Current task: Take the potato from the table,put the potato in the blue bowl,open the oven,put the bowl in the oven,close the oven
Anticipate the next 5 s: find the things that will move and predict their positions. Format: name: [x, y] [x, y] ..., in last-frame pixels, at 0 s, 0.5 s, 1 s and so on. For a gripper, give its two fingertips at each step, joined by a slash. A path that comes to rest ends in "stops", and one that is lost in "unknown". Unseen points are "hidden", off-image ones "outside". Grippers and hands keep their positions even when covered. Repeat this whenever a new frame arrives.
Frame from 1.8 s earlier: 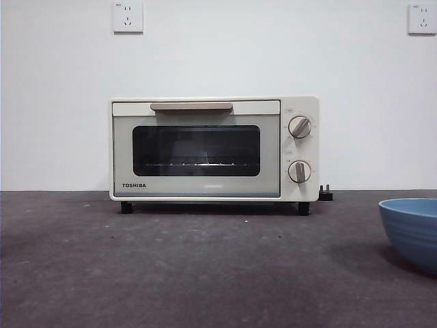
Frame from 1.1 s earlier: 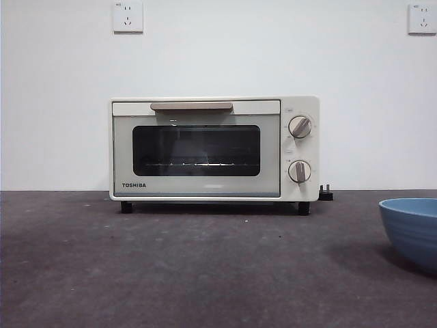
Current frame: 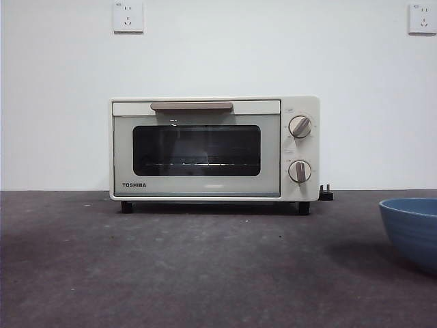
brown potato: hidden hidden hidden hidden hidden hidden [29, 71] [130, 25] hidden hidden [424, 134]
right gripper: outside [47, 39]/[53, 46] [18, 109]/[20, 119] [0, 180]/[0, 184] [0, 231]/[0, 224] [0, 241]/[0, 234] [0, 132]/[34, 132] outside outside outside [423, 130]/[436, 127]

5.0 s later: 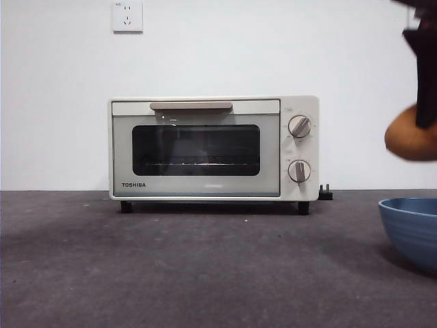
brown potato: [423, 132] [427, 190] [433, 209] [436, 224] stops
oven door with glass window: [196, 148] [196, 148] [196, 148] [196, 148] [196, 148] [195, 149] [190, 163] [187, 181] [186, 196] [186, 201] [186, 201]
left gripper: outside [134, 25]/[137, 22] [147, 32]/[149, 28] [159, 51]/[162, 49] [169, 102]/[172, 100] [175, 106]/[178, 103] [157, 143]/[160, 140] [146, 181]/[150, 177] [140, 208]/[144, 205] [91, 140]/[97, 136] [40, 73]/[48, 67]
right gripper: [423, 127]/[436, 124] [424, 185]/[436, 183] [404, 88]/[429, 102] [389, 13]/[423, 40] outside outside outside outside outside outside outside

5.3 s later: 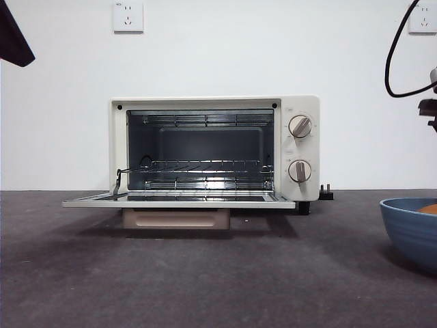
brown potato: [436, 224] [436, 224] hidden hidden hidden [234, 136] [229, 141] hidden hidden hidden hidden
blue bowl: [436, 234] [434, 218] [351, 157] [232, 120] [220, 130] [233, 141] [230, 149] [234, 150] stops
left gripper: [24, 65]/[33, 59] [27, 57]/[36, 51] [33, 42]/[41, 36] [27, 44]/[35, 38] [22, 47]/[31, 41] [22, 47]/[31, 41] [22, 47]/[31, 41] [20, 49]/[29, 42] [11, 59]/[21, 53] [13, 98]/[21, 93] [60, 159]/[64, 155]
right gripper: [436, 208]/[436, 215] [436, 210]/[436, 213] [376, 152]/[378, 156] [270, 122]/[274, 125] [250, 130]/[254, 133] [258, 139]/[261, 142] [254, 137]/[262, 141] [252, 136]/[260, 138] [259, 99]/[268, 98] [279, 8]/[292, 12] outside

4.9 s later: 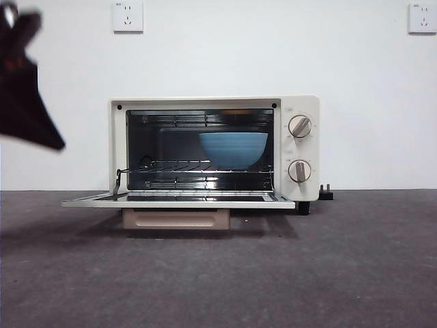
oven door with glass window: [186, 201] [186, 201] [186, 201] [186, 201] [186, 197] [189, 175] [193, 155] [196, 148] stops
left gripper: [59, 149]/[63, 145] [66, 230]/[70, 226] [69, 229]/[72, 226] [67, 222]/[70, 218] [69, 214]/[72, 210] [88, 182]/[90, 179] [105, 136]/[106, 135] [112, 99]/[113, 98] [101, 83]/[103, 80] outside outside

